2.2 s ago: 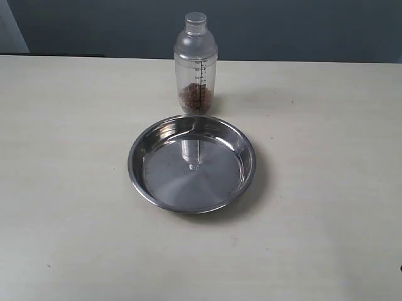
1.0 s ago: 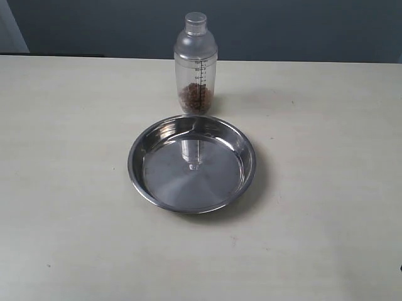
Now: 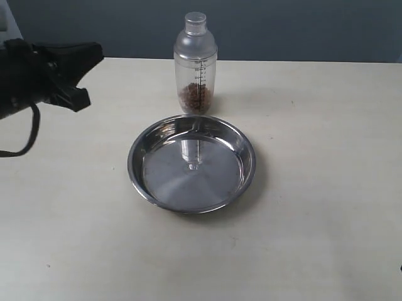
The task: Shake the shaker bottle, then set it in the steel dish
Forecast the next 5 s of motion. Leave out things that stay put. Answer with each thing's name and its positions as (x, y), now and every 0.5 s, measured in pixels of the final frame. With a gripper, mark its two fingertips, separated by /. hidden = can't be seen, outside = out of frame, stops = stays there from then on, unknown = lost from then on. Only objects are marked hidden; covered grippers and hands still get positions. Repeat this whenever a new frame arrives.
robot's left gripper: (101, 46)/(102, 46) (132, 68)/(157, 79) (157, 63)/(189, 83) (163, 68)/(188, 83) (159, 76)/(194, 94) (148, 74)/(188, 85) (147, 83)/(186, 84) (149, 74)/(187, 73) (161, 73)/(197, 72) (168, 70)/(205, 88) (163, 72)/(200, 85)

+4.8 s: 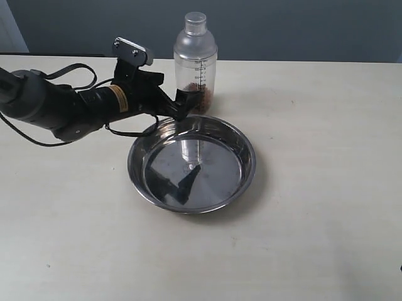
clear plastic shaker bottle: (195, 65) (195, 65) (195, 65) (195, 65) (195, 65) (197, 65) (201, 65) (202, 65) (198, 64) (205, 65) (203, 36)
robot's left gripper: (167, 78)/(203, 95) (174, 54)/(210, 71) (167, 66)/(204, 86) (170, 63)/(206, 82) (174, 59)/(209, 77) (190, 65)/(224, 84) (190, 60)/(225, 78) (191, 56)/(226, 72) (187, 58)/(223, 71) (200, 64)/(230, 75) (202, 22)/(235, 35)

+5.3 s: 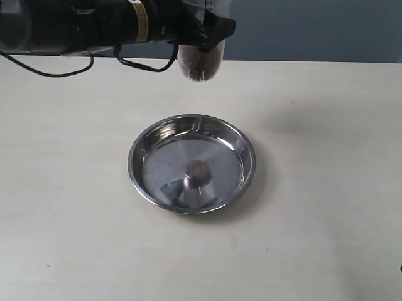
clear plastic shaker bottle: (202, 20) (193, 61) (183, 31) (186, 31) (189, 73) (197, 8) (192, 27) (192, 35) (195, 38) (195, 51) (194, 69)
robot's left gripper: (202, 7)/(237, 24) (195, 41)/(230, 60) (179, 66)/(215, 92) (185, 19)/(226, 46) (192, 8)/(236, 39) (190, 46)/(230, 73) (205, 12)/(254, 40) outside outside/(262, 4) outside/(261, 26) (174, 74)/(218, 101)

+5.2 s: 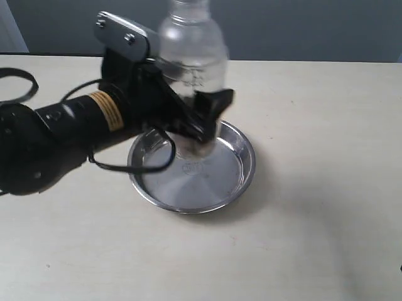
clear plastic shaker bottle: (193, 77) (188, 72) (160, 38) (185, 59) (194, 27) (221, 0) (224, 0) (203, 16) (184, 53) (189, 83) (199, 90)
robot's left gripper: (187, 67)/(232, 91) (177, 65)/(224, 85) (154, 26)/(206, 42) (175, 107)/(216, 130) (190, 72)/(237, 99) (204, 109)/(246, 135) (198, 56)/(250, 78) (185, 68)/(234, 89) (200, 35)/(258, 58) (187, 2)/(251, 26) outside

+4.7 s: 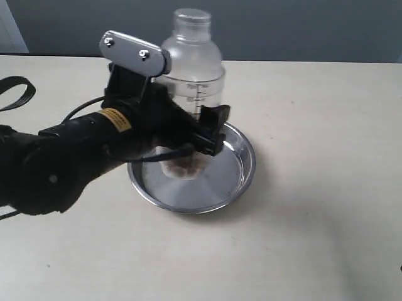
clear plastic shaker bottle: (191, 95) (204, 87) (212, 82) (201, 66) (196, 32) (194, 45) (184, 66) (183, 97) (183, 131) (190, 127) (193, 128)
robot's left gripper: (177, 84)/(228, 104) (188, 88)/(238, 113) (202, 72)/(257, 97) (193, 31)/(254, 55) (187, 96)/(236, 119) (184, 46)/(241, 72) (174, 56)/(229, 76) (178, 98)/(224, 117) (171, 122)/(215, 135) (180, 116)/(222, 131) (188, 115)/(232, 135)

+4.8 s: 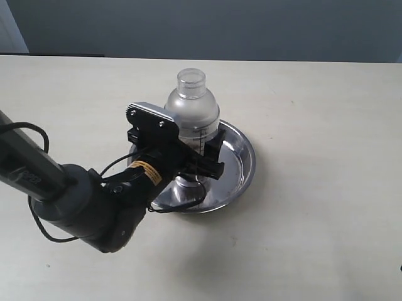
robot's left gripper: (181, 116)/(225, 133) (181, 113)/(226, 131) (184, 102)/(230, 120) (181, 81)/(230, 102) (173, 41)/(229, 66) (180, 21)/(181, 21) outside outside outside outside outside

